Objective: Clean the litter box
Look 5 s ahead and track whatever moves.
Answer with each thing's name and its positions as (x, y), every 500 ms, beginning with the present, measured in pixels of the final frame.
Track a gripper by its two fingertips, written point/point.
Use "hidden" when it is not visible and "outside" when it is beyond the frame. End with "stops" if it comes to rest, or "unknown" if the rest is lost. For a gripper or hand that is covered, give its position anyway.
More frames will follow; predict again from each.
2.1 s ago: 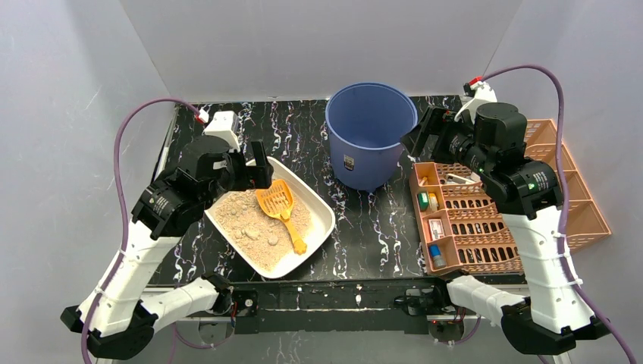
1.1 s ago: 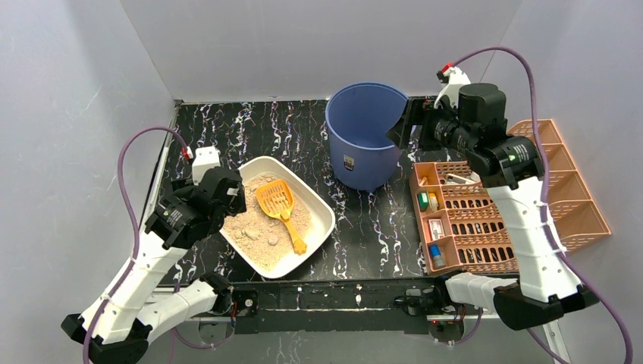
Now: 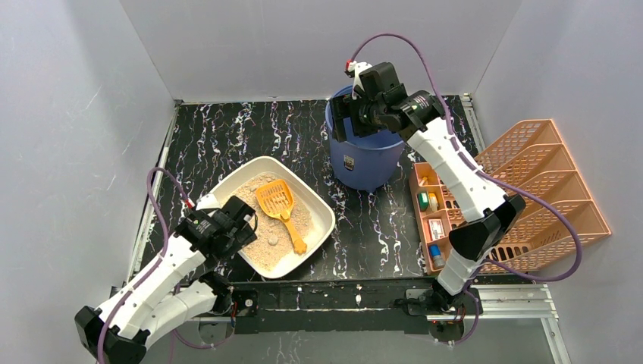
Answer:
white litter tray: (270, 217) (270, 217) (272, 215) (280, 209) (289, 205) (292, 206) (291, 212) stops
yellow slotted scoop: (280, 210) (280, 210) (282, 207) (291, 204) (300, 203) (303, 205) (302, 209) stops
blue bucket: (369, 136) (369, 136) (369, 136) (375, 137) (381, 136) stops
robot's left gripper: (215, 256)/(245, 242) (234, 259)/(254, 247) (243, 253)/(249, 249) (247, 246)/(250, 244) (253, 232)/(256, 231) (253, 231)/(256, 230) (251, 240)/(254, 239) (249, 245)/(252, 243) (233, 232)/(257, 220) (212, 213)/(247, 201) (205, 208)/(241, 198)
robot's right gripper: (333, 135)/(362, 127) (325, 137)/(352, 129) (325, 142)/(340, 136) (339, 132)/(340, 132) (347, 125)/(348, 125) (335, 129)/(353, 124) (322, 162)/(343, 154) (309, 220)/(333, 212) (295, 226)/(319, 222) (296, 230)/(313, 228) (302, 231)/(312, 229)

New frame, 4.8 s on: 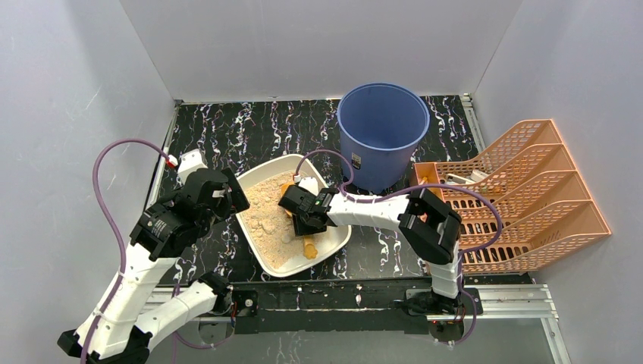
yellow slotted scoop: (301, 212) (300, 212) (297, 203) (294, 204) (304, 210) (306, 210) (306, 207) (306, 206) (305, 211) (306, 212) (315, 210)
robot's left gripper: (205, 208)/(241, 198) (205, 207)/(241, 198) (197, 196)/(235, 188) (205, 181)/(244, 177) (253, 196)/(285, 196) (274, 198)/(295, 200) (288, 205)/(290, 205) (287, 205)/(288, 205) (284, 212)/(285, 212) (282, 213)/(283, 213) (295, 213)/(296, 213)
robot's right gripper: (300, 232)/(312, 230) (304, 230)/(310, 229) (302, 223)/(309, 221) (306, 226)/(311, 222) (325, 227)/(328, 220) (330, 225)/(331, 218) (330, 221)/(332, 214) (330, 224)/(336, 208) (336, 223)/(354, 197) (344, 198)/(367, 191) (353, 205)/(365, 206)

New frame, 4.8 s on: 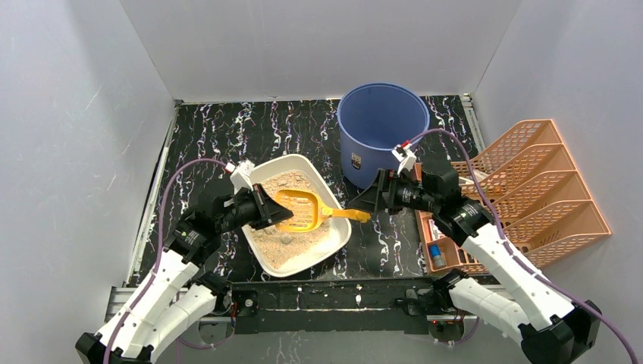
yellow slotted scoop: (312, 211) (319, 207) (323, 206) (325, 205) (325, 205) (327, 203) (329, 199) (339, 196) (345, 208) (341, 223) (340, 222)
robot's left gripper: (290, 213)/(291, 213) (301, 210)/(301, 210) (305, 206)/(305, 206) (305, 207)/(306, 206) (305, 206)/(306, 206) (306, 206)/(306, 206) (290, 209)/(308, 206) (245, 205)/(276, 201) (226, 215)/(258, 210) (225, 217)/(254, 211) (237, 220)/(248, 218)
robot's right gripper: (349, 203)/(364, 203) (358, 210)/(364, 212) (362, 209)/(362, 210) (365, 208)/(365, 208) (367, 209)/(368, 208) (367, 208)/(368, 208) (368, 204)/(369, 204) (368, 191)/(371, 192) (359, 206)/(364, 207) (350, 215)/(355, 215) (348, 214)/(353, 215)

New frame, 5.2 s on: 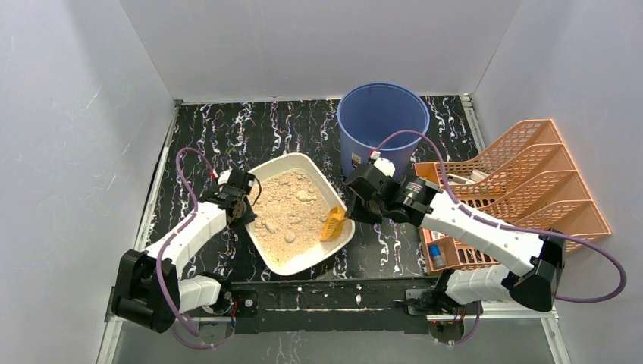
yellow slotted scoop: (340, 220) (337, 219) (326, 211) (320, 208) (317, 207) (320, 211) (323, 213) (325, 206) (325, 204) (323, 204) (319, 203)
robot's left gripper: (241, 222)/(245, 221) (243, 226)/(245, 224) (244, 231)/(247, 229) (244, 231)/(247, 230) (244, 233)/(249, 230) (233, 229)/(255, 220) (230, 214)/(256, 203) (229, 193)/(258, 184) (227, 174)/(259, 167) (231, 172)/(262, 166) (238, 167)/(268, 162)
robot's right gripper: (348, 215)/(353, 216) (349, 216)/(353, 219) (340, 214)/(344, 217) (321, 207)/(325, 209) (325, 212)/(327, 213) (335, 217)/(337, 219) (346, 223)/(348, 225) (353, 220)/(353, 221) stops

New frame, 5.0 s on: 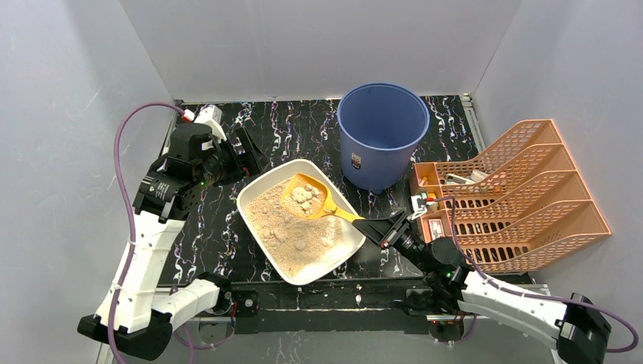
yellow slotted scoop: (320, 203) (317, 200) (317, 197) (317, 195) (318, 194) (318, 195) (317, 195) (321, 186) (347, 151) (373, 115) (405, 112)
beige litter clumps: (303, 196) (300, 194) (301, 191) (302, 189) (304, 187) (304, 188) (302, 188) (307, 179) (336, 141) (365, 104) (400, 102)
robot's right gripper: (353, 220)/(353, 221) (351, 215)/(351, 217) (349, 213)/(348, 215) (350, 209)/(350, 211) (350, 208)/(350, 210) (350, 207)/(350, 210) (349, 209)/(348, 211) (351, 205)/(351, 208) (371, 171)/(370, 173) (397, 149)/(397, 151) (417, 145)/(420, 147)

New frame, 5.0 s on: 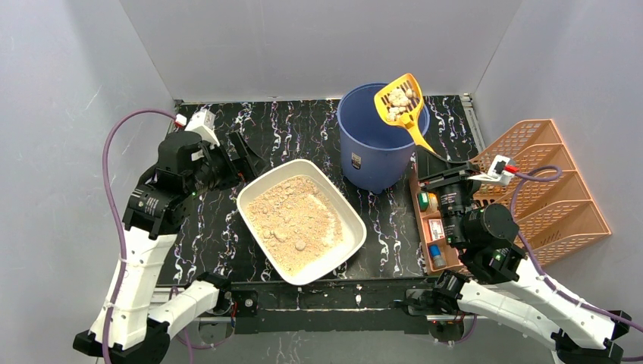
yellow slotted scoop: (405, 112) (410, 116) (400, 114) (387, 111) (372, 101) (347, 133) (336, 188) (340, 214) (339, 225) (344, 234) (347, 245)
beige litter clumps: (400, 102) (396, 110) (384, 131) hidden hidden hidden hidden hidden hidden hidden hidden
robot's left gripper: (236, 170)/(266, 165) (235, 173)/(265, 168) (234, 174)/(264, 169) (233, 176)/(263, 171) (231, 180)/(262, 175) (227, 185)/(258, 180) (231, 188)/(261, 185) (236, 188)/(260, 191) (240, 190)/(254, 193) (240, 200)/(249, 201) (242, 208)/(250, 209)
robot's right gripper: (418, 145)/(421, 147) (413, 147)/(419, 147) (404, 145)/(411, 142) (396, 142)/(401, 138) (388, 127)/(395, 123) (373, 152)/(378, 149) (361, 196)/(365, 194) (360, 212)/(364, 211) (356, 219)/(360, 217) (357, 225)/(362, 224) (359, 236)/(364, 236)

